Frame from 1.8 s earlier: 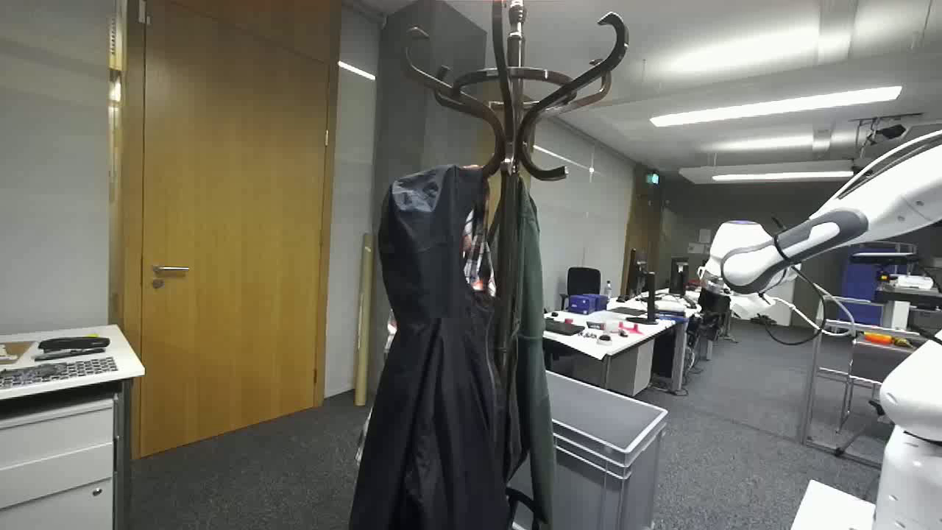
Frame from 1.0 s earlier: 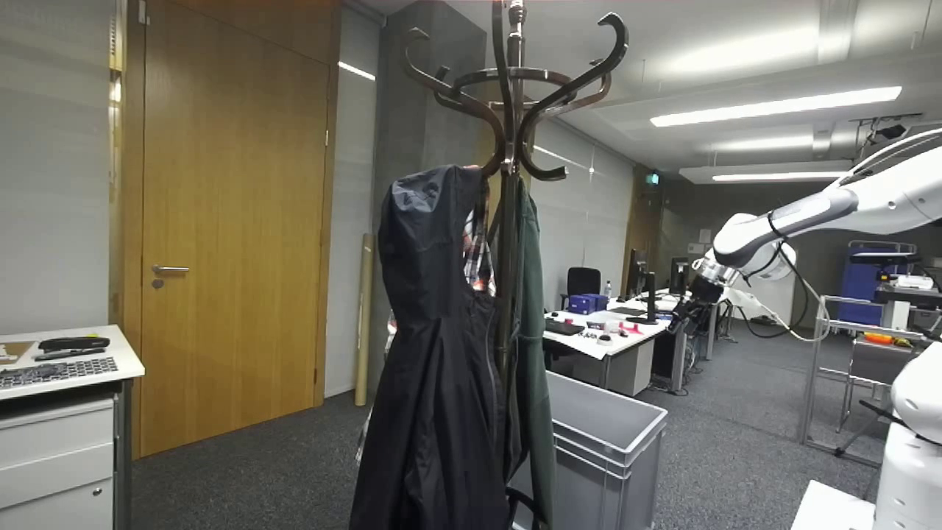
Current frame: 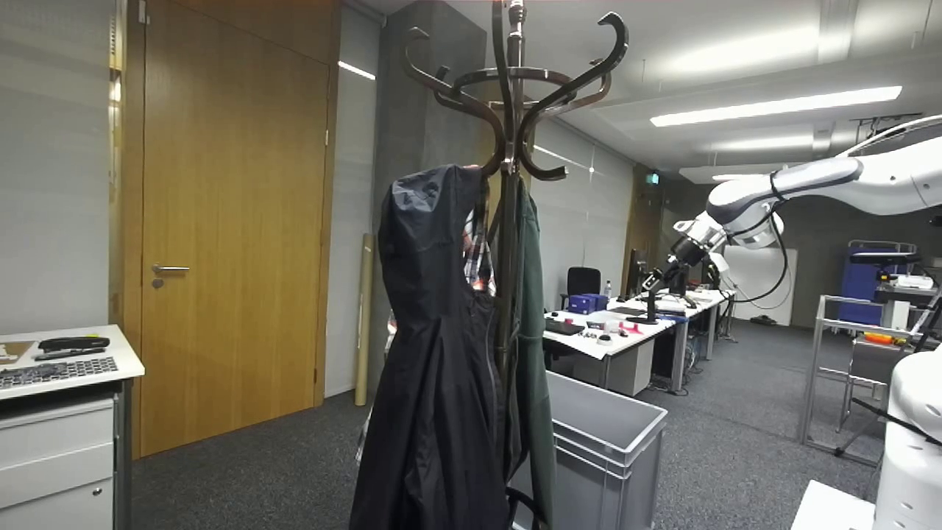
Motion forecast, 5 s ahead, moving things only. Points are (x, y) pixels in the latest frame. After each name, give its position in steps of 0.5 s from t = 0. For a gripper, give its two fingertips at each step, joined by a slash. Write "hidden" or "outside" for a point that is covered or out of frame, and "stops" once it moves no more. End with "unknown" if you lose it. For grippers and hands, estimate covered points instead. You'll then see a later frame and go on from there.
gripper: (652, 292)/(646, 289) (646, 282)/(642, 275) (630, 247)/(635, 236) (610, 200)/(626, 185) (602, 189)/(618, 174) (602, 189)/(618, 174) (602, 190)/(618, 176) (601, 190)/(616, 175) (604, 178)/(621, 164) stops

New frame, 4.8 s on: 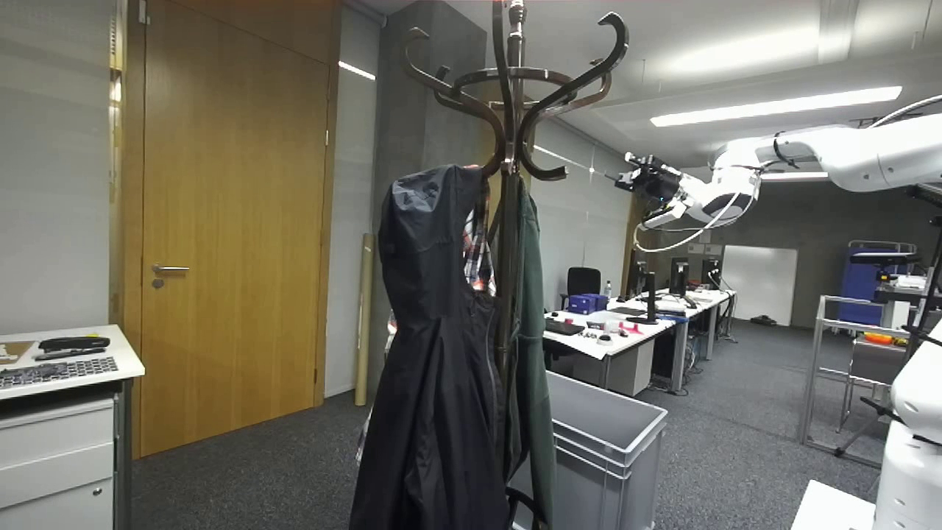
gripper: (606, 173)/(624, 160) (605, 171)/(624, 158) (603, 170)/(621, 156) (599, 163)/(617, 150) (597, 152)/(615, 140) (596, 153)/(613, 141) (597, 153)/(615, 140) (593, 155)/(614, 138) (590, 154)/(614, 135) (584, 147)/(610, 128) (581, 147)/(608, 128)

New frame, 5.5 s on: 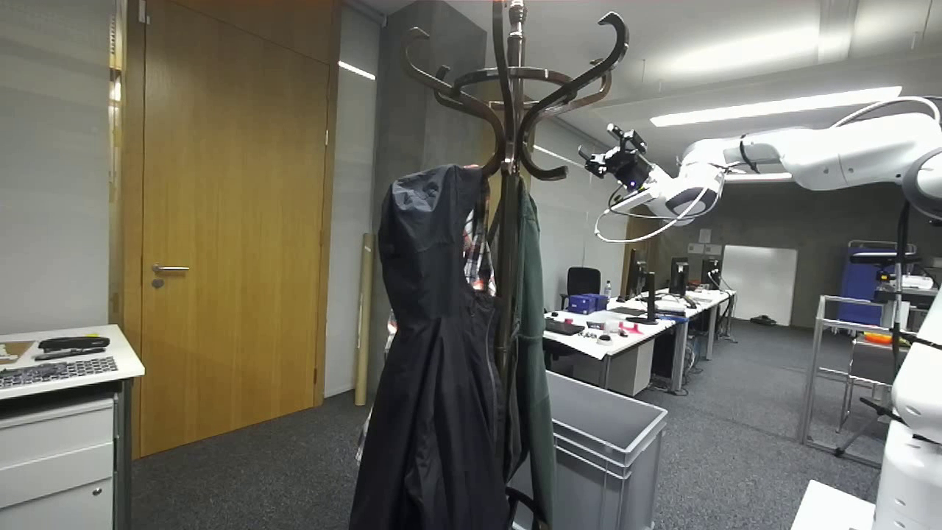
gripper: (580, 150)/(606, 130) (568, 164)/(593, 144) (565, 167)/(590, 148) (564, 166)/(589, 146) (562, 165)/(588, 146) (561, 165)/(587, 145) (561, 165)/(587, 145) (561, 165)/(587, 145) (561, 165)/(587, 145) (564, 163)/(590, 145) (570, 156)/(597, 139)

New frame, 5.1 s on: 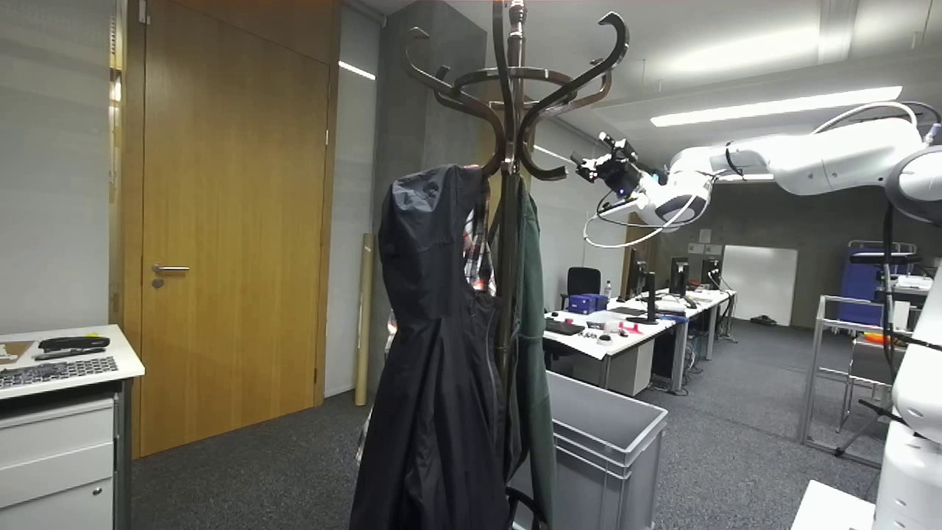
gripper: (571, 155)/(598, 139) (583, 145)/(612, 131) (595, 138)/(626, 128) (594, 140)/(625, 129) (594, 140)/(625, 129) (594, 140)/(624, 130) (596, 128)/(626, 122) (604, 111)/(631, 111) (611, 113)/(634, 116) (598, 109)/(620, 114) (584, 101)/(605, 108)

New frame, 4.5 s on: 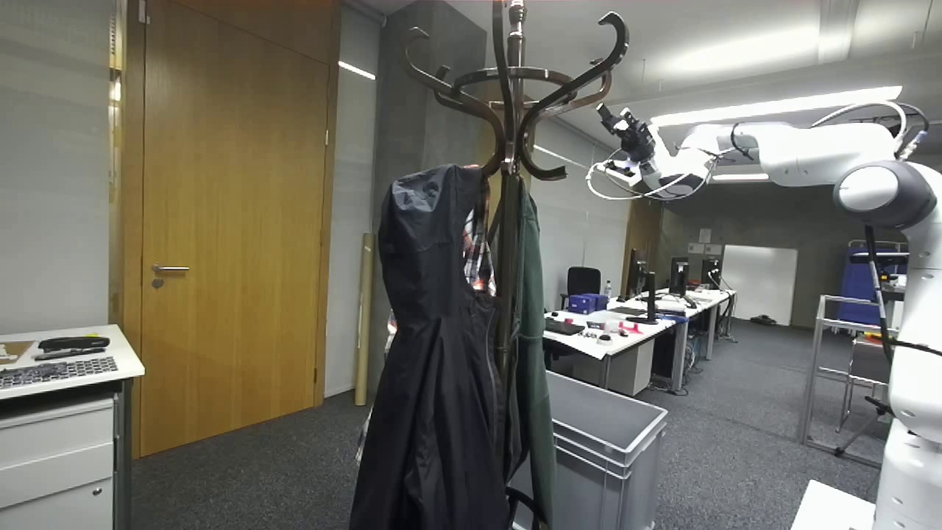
green hooded jacket: (523, 353) (523, 353) (523, 353) (524, 353) (527, 353) (532, 353) (538, 353) (544, 354) stops
plaid shirt: (449, 302) (449, 302) (449, 302) (449, 302) (453, 302) (461, 301) (472, 299) (488, 298) (498, 297) (506, 297) (508, 297)
gripper: (599, 109)/(621, 114) (584, 102)/(606, 109) (584, 85)/(607, 94) (589, 76)/(613, 85) (597, 66)/(624, 72) (606, 61)/(634, 62) (608, 50)/(633, 42) (600, 34)/(623, 21) (595, 21)/(623, 6) (586, 16)/(617, 0) (580, 15)/outside

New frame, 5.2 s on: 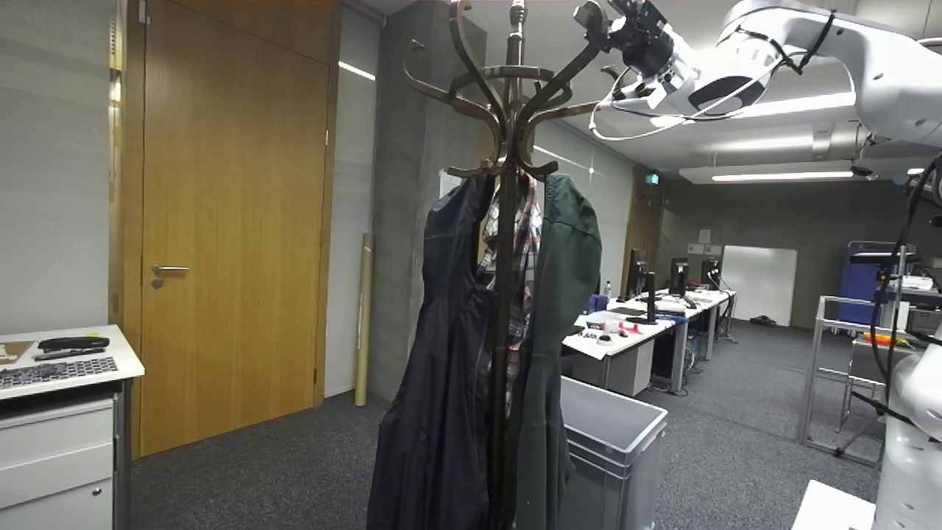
gripper: (576, 14)/outside (561, 9)/outside (550, 9)/outside (553, 5)/outside (555, 7)/outside (559, 11)/(585, 7) (560, 17)/(584, 14) (563, 19)/(585, 19) (572, 17)/(593, 23) (580, 26)/(599, 37) (584, 39)/(603, 53)

